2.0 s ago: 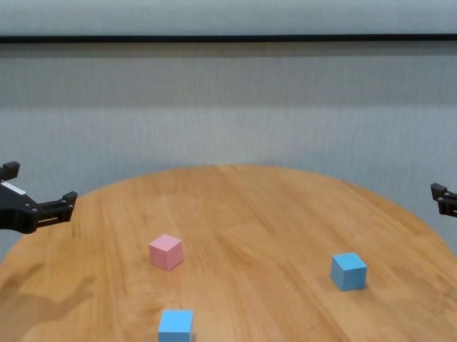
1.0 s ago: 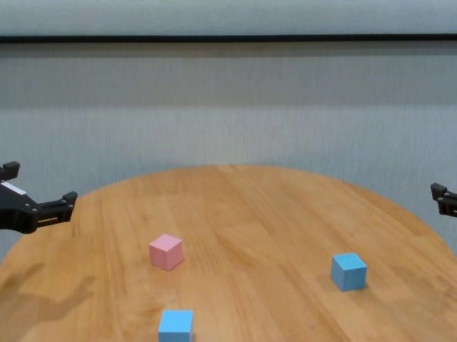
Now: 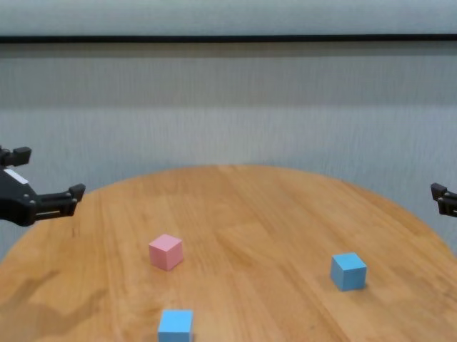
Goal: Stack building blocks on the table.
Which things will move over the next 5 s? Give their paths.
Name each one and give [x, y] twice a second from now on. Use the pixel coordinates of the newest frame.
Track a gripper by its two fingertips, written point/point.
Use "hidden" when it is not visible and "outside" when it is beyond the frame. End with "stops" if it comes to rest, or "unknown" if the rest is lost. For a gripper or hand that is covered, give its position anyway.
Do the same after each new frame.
robot's left gripper: [26, 146]/[76, 181] [52, 164]/[92, 207] [101, 207]/[132, 257] [137, 232]/[165, 283] [148, 242]/[175, 291] [155, 264]/[179, 315] [161, 276]/[184, 329] [167, 281]/[189, 332] [172, 290]/[194, 340] [174, 296]/outside [176, 297]/outside

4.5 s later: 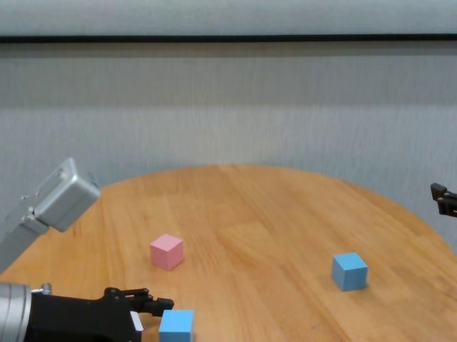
blue cube: [176, 331] [176, 331] [176, 331] [174, 331] [164, 329] [166, 308] [191, 275] [215, 242] [234, 212] [237, 215] [231, 231]
robot's left gripper: [174, 296]/outside [176, 297]/outside [178, 297]/outside [181, 302]/[199, 338] [183, 300]/[194, 323] [182, 277]/[193, 294] [201, 215]/[215, 229] [225, 187]/[241, 198] [236, 192]/[251, 202] [237, 198]/[252, 207] [232, 211]/[247, 220]

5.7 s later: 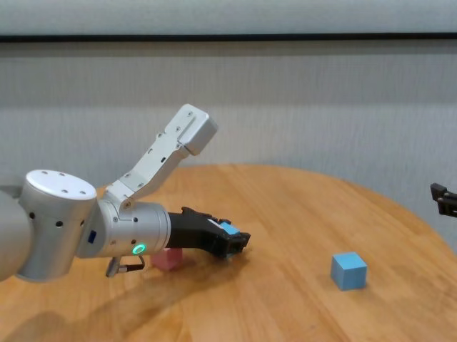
robot's left gripper: [227, 215]/[245, 226] [214, 193]/[242, 210] [167, 162]/[203, 184] [107, 153]/[144, 178] [88, 155]/[125, 180] [91, 155]/[128, 180] stops
robot's right gripper: [432, 187]/outside [432, 187]/outside [432, 187]/outside [431, 187]/outside [405, 183]/outside [362, 187]/[415, 172] [348, 215]/[402, 205] [338, 234]/[392, 223] [328, 246]/[382, 231] [324, 251]/[378, 238] [320, 256]/[374, 247]

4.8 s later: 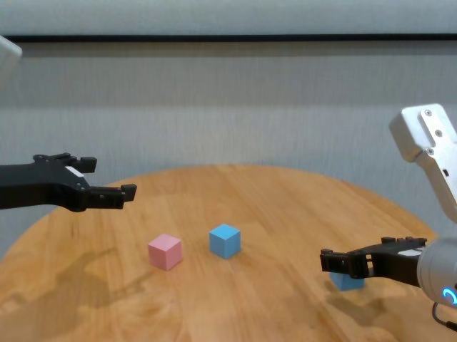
blue cube: [348, 271] [348, 271] [348, 271] [348, 271] [348, 271] [350, 271] [352, 271] [343, 227] [328, 187] [299, 186] [264, 190]
robot's right gripper: [322, 253]/[376, 243] [317, 258]/[372, 251] [314, 257]/[368, 250] [313, 257]/[367, 251] [317, 263]/[367, 258] [323, 265]/[360, 262] [329, 259]/[352, 257] [321, 221]/[339, 219] [305, 186]/[320, 182] [281, 181]/[295, 176] [243, 187]/[257, 181]

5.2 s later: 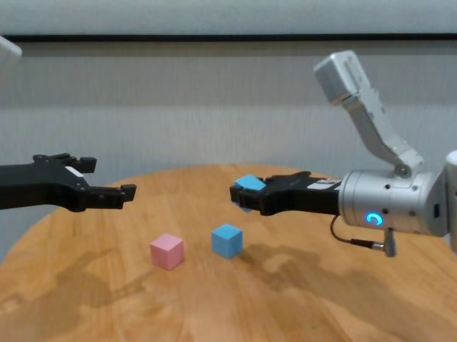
blue cube: [249, 193] [239, 202] [228, 207] [224, 209] [226, 215] [227, 216] [228, 217] [227, 219] stops
robot's right gripper: [232, 190]/[246, 184] [219, 198]/[233, 192] [210, 203]/[225, 197] [206, 206]/[220, 199] [208, 212]/[222, 205] [210, 215]/[224, 208] [210, 215]/[224, 208] [209, 215]/[224, 208] [206, 206]/[230, 196] [248, 165]/[284, 151] [305, 155]/[347, 141]

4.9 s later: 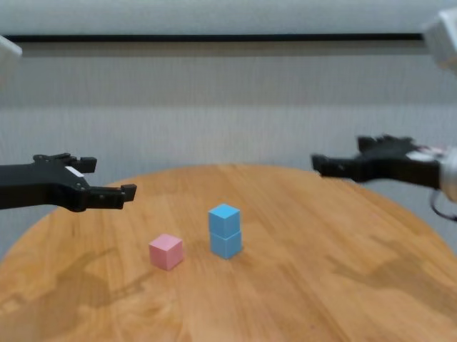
robot's left gripper: [94, 155]/[131, 180] [94, 155]/[131, 180] [99, 156]/[135, 181] [114, 160]/[151, 185] [109, 177]/[147, 200] [93, 198]/[133, 219] [93, 200]/[132, 218] [110, 196]/[148, 215] [127, 201]/[165, 222] [138, 206]/[175, 227] [144, 217]/[181, 237]
robot's right gripper: [298, 153]/[339, 138] [315, 162]/[357, 148] [312, 161]/[354, 147] stops

